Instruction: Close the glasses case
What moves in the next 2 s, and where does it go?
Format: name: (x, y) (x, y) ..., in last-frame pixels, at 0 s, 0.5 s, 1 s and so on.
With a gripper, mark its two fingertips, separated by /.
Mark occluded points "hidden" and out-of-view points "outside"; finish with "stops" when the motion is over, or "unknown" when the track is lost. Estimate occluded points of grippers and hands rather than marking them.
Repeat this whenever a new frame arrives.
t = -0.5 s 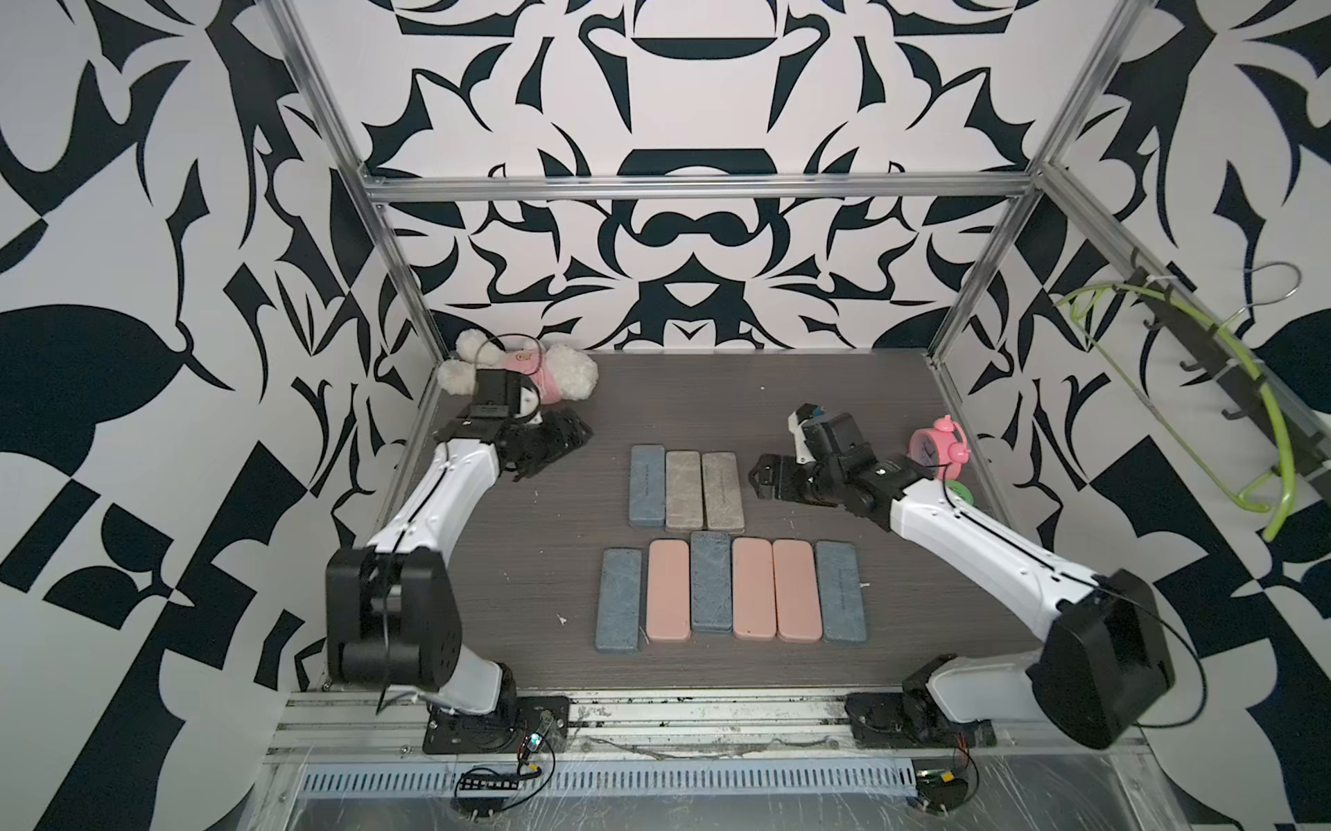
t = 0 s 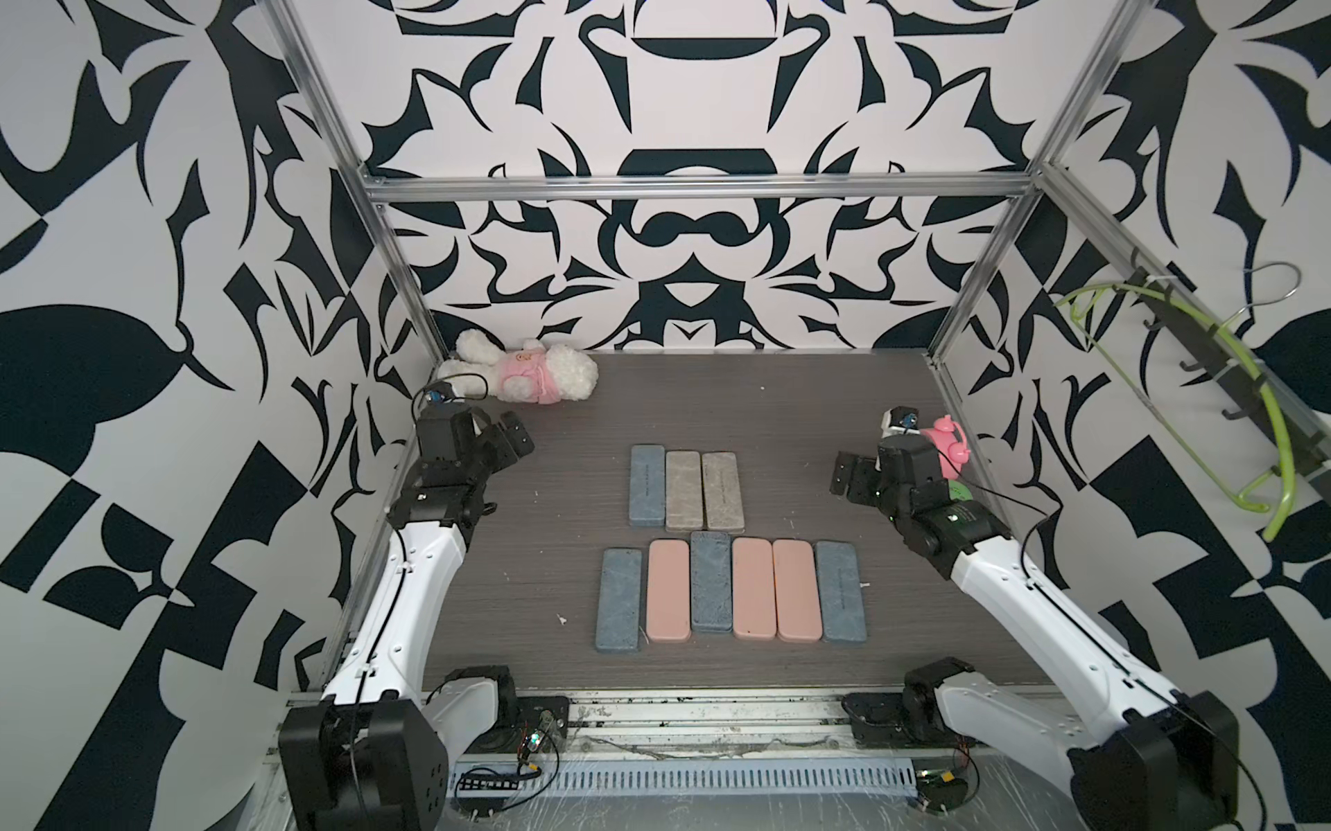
left gripper: (532, 447)/(512, 413) (535, 492)/(520, 461) (550, 506)/(539, 471) stops
right gripper: (832, 492)/(840, 453) (840, 526)/(846, 492) (830, 520)/(835, 487) (834, 513)/(840, 479) (838, 507)/(844, 474)

